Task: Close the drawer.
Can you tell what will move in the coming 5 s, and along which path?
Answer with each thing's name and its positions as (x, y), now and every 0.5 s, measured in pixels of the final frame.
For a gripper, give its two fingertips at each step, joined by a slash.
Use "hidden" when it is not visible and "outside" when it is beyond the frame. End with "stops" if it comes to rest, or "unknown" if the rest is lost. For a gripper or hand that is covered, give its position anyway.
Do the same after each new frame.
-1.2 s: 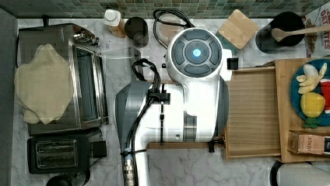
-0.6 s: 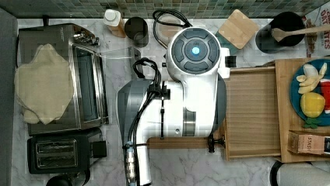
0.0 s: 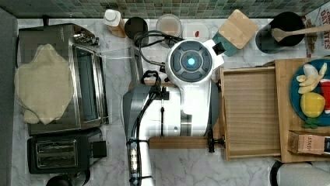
wooden drawer with black handle: (250, 113) (250, 113) (250, 113) (250, 113) (250, 113) (253, 113) (265, 112) (282, 111) (299, 110) stops
gripper: (184, 76)/(179, 75) (182, 91)/(177, 90) (182, 98)/(177, 98) (186, 98)/(182, 98) (195, 106)/(191, 106) (207, 108)/(203, 109) (221, 106)/(217, 107) (247, 99)/(243, 100) (260, 102)/(256, 102) stops

